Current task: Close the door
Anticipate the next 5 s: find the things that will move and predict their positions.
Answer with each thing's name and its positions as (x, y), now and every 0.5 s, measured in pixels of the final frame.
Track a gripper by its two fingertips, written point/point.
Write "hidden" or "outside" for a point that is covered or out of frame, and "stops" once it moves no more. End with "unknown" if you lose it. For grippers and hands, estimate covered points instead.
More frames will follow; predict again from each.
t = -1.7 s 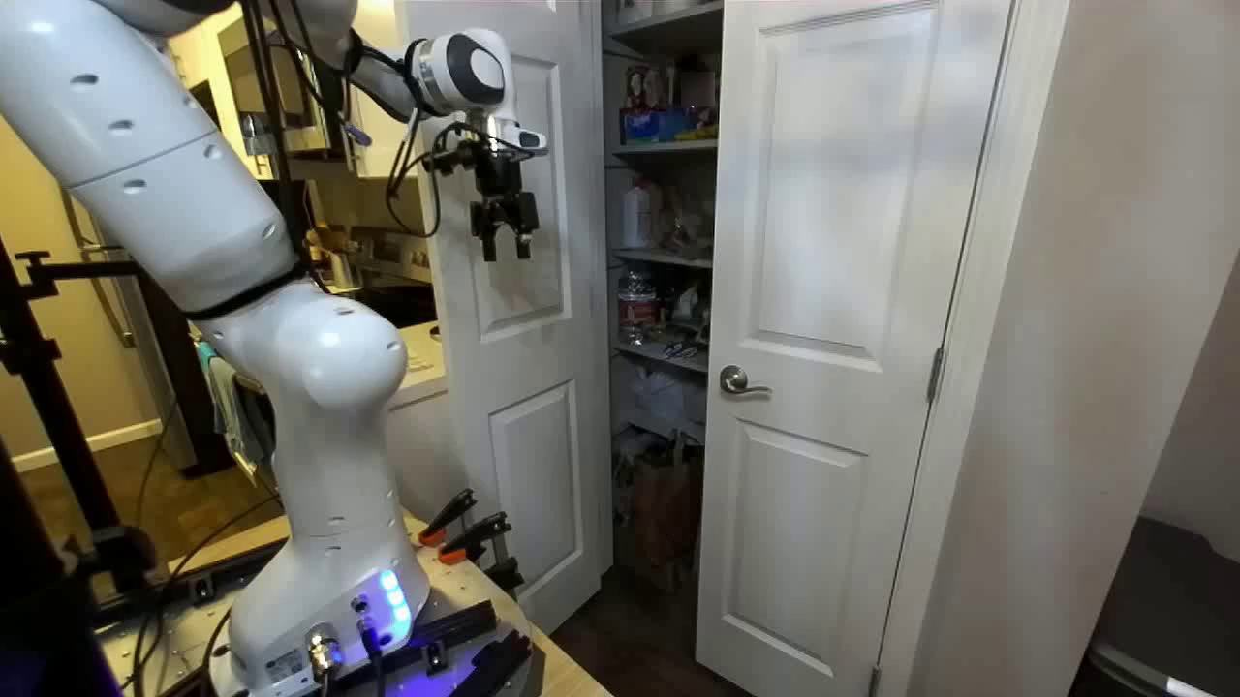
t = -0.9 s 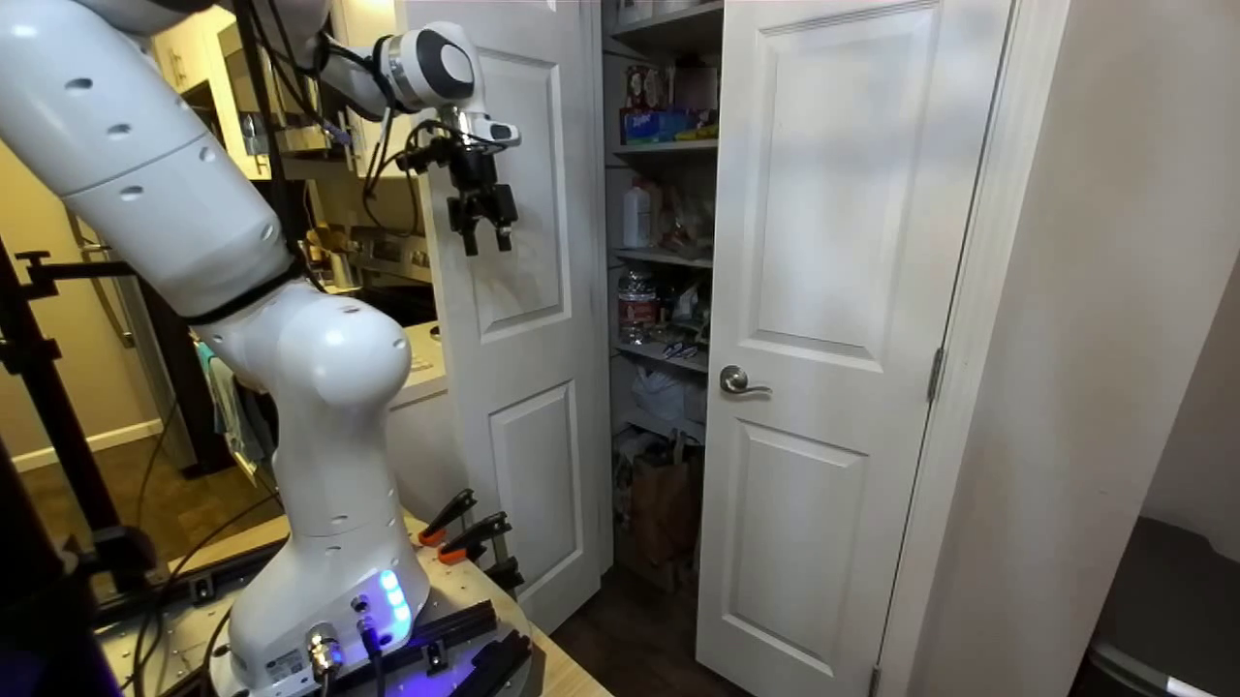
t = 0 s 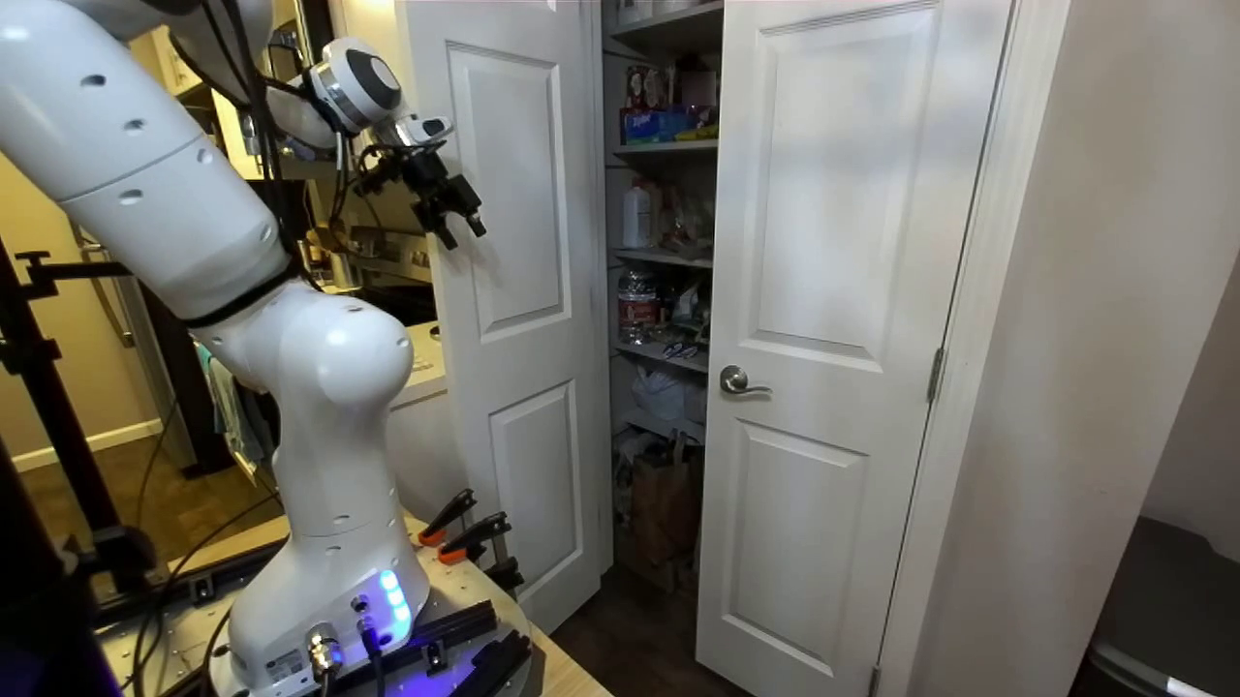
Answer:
gripper: (481, 236)/(455, 248) (481, 233)/(454, 245) (481, 235)/(454, 246) (458, 235)/(430, 248) (424, 220)/(400, 232) (438, 200)/(416, 216) (444, 196)/(422, 210) (442, 196)/(419, 210) (446, 191)/(428, 209) (444, 190)/(430, 212) (400, 197)/(378, 209)

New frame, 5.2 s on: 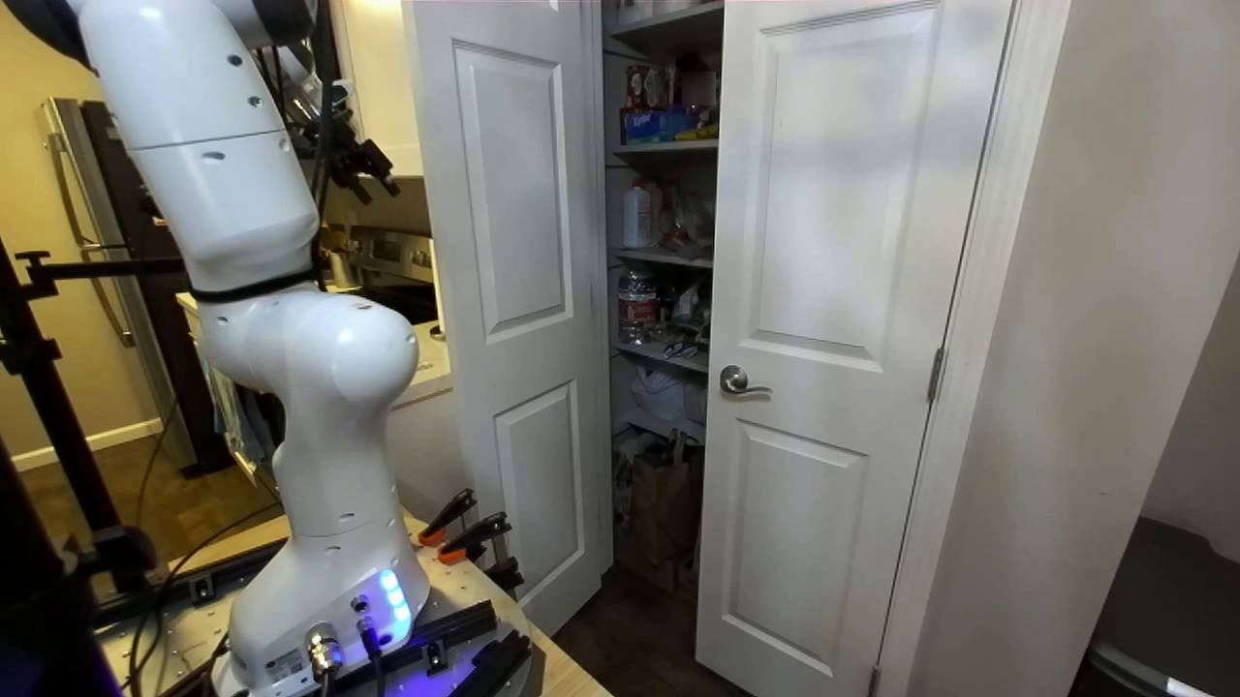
white paneled pantry door: (523, 292) (523, 292) (528, 294) (534, 296) (535, 296) (535, 296) (544, 298) (552, 300) (560, 302) stops
gripper: (396, 195)/(372, 202) (412, 196)/(387, 204) (428, 187)/(405, 201) (436, 176)/(423, 199) (410, 192)/(395, 212) (437, 193)/(417, 209) (465, 196)/(447, 215) (481, 196)/(465, 217) (506, 206)/(490, 226) (506, 208)/(489, 228) (512, 216)/(497, 235)

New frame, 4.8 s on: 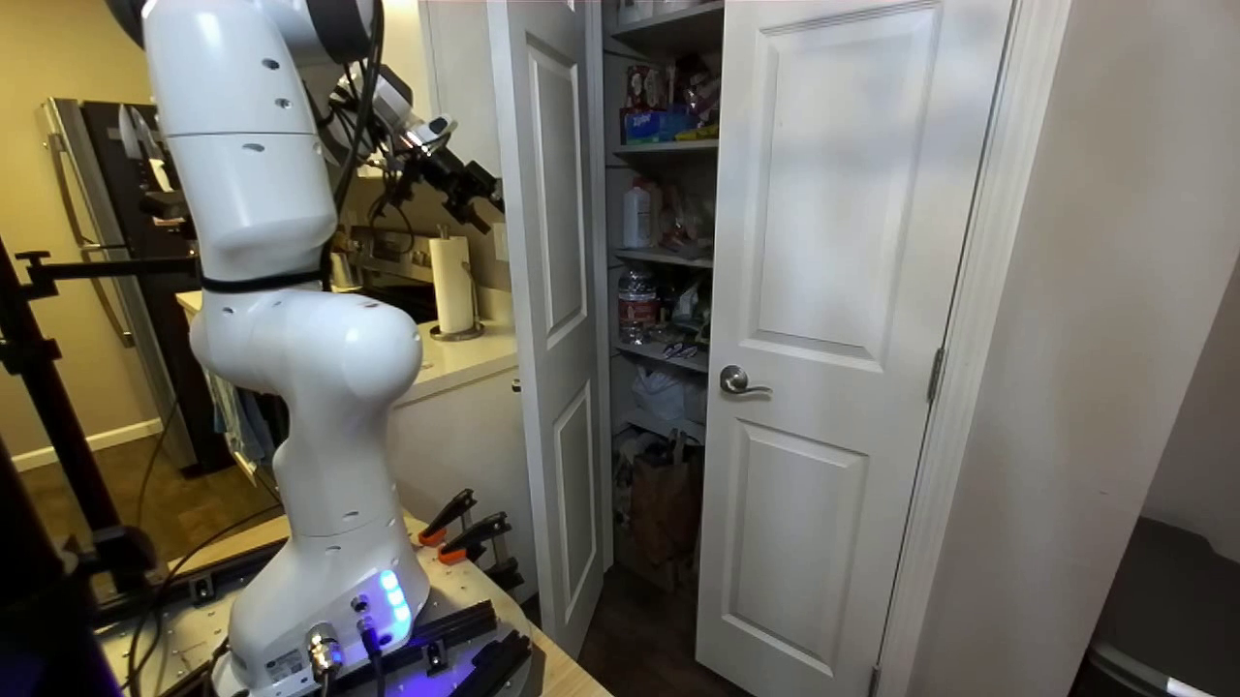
white paneled pantry door: (562, 302) (580, 305) (599, 308) (620, 309) (630, 307) (638, 305) (645, 303) stops
gripper: (506, 211)/(490, 231) (534, 220)/(520, 241) (591, 225)/(577, 248) (626, 219)/(613, 243) (647, 217)/(634, 241) (662, 221)/(648, 245) (673, 223)/(658, 248) (680, 221)/(665, 246) (679, 221)/(665, 247) (635, 246)/(622, 268) (563, 259)/(553, 275)

